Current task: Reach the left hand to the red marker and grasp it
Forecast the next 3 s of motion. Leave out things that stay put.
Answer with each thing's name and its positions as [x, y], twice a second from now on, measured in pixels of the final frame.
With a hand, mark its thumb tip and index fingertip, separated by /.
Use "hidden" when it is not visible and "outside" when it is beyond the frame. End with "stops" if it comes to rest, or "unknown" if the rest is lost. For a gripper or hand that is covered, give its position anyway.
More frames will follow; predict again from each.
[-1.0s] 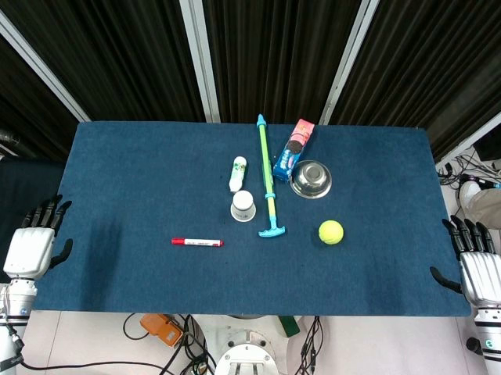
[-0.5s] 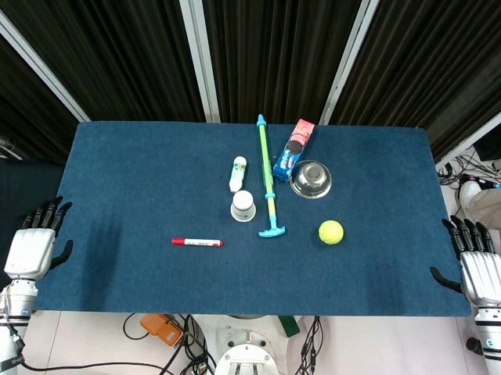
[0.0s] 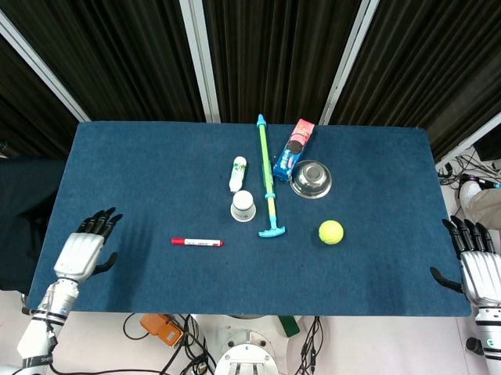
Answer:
red and white marker: [197, 242] [197, 242] [197, 242] [197, 242] [197, 242] [195, 239] [184, 210]
left robot hand: [115, 253]/[121, 216] [160, 248]/[169, 223] [171, 251]/[180, 227] [181, 251]/[189, 231] [189, 250]/[195, 236] [190, 244]/[194, 234] [177, 214]/[180, 204]

